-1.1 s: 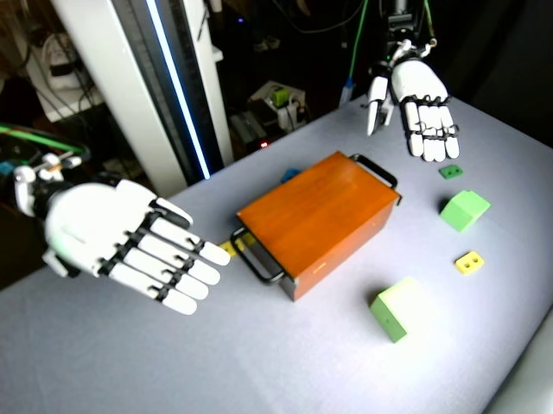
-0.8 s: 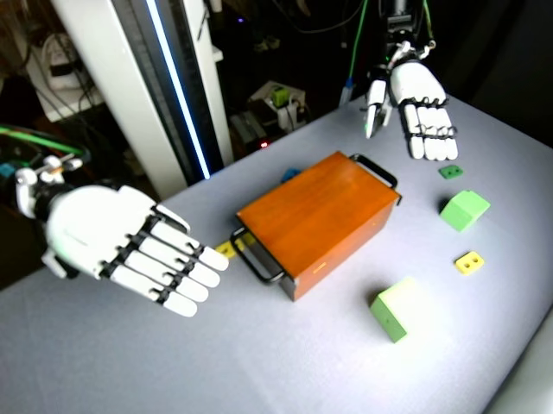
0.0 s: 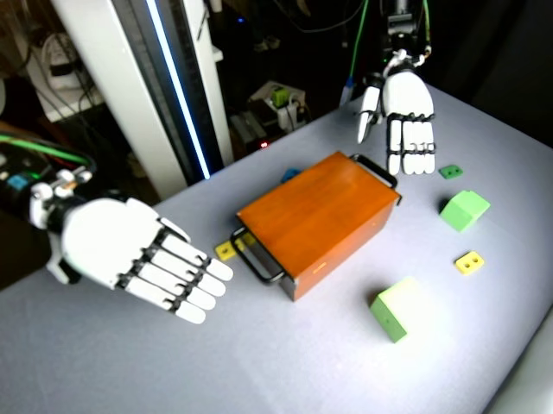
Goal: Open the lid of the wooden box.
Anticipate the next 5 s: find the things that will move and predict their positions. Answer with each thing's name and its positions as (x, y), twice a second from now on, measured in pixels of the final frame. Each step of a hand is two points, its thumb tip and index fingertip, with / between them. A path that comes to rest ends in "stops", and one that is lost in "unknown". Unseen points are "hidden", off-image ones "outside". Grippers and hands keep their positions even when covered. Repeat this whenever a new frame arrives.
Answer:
wooden box lid with black handles: (317, 216) (317, 216) (317, 216) (317, 216) (317, 216) (317, 216) (318, 215) (325, 210) (336, 209) (380, 260) (386, 277)
left robot hand: (188, 241)/(231, 275) (200, 245)/(243, 274) (210, 238)/(251, 272) (210, 239)/(251, 273) (211, 237)/(252, 275) (211, 235)/(251, 275) (210, 232)/(250, 267) (216, 227)/(261, 258) (223, 222)/(269, 255) (236, 224)/(284, 259) (239, 219)/(286, 252)
right robot hand: (359, 141)/(393, 173) (350, 143)/(382, 177) (346, 145)/(377, 175) (347, 147)/(377, 177) (349, 149)/(379, 177) (350, 150)/(380, 178) (347, 148)/(378, 177) (350, 145)/(381, 174) (363, 140)/(402, 168) (375, 146)/(422, 162) (384, 141)/(440, 145)

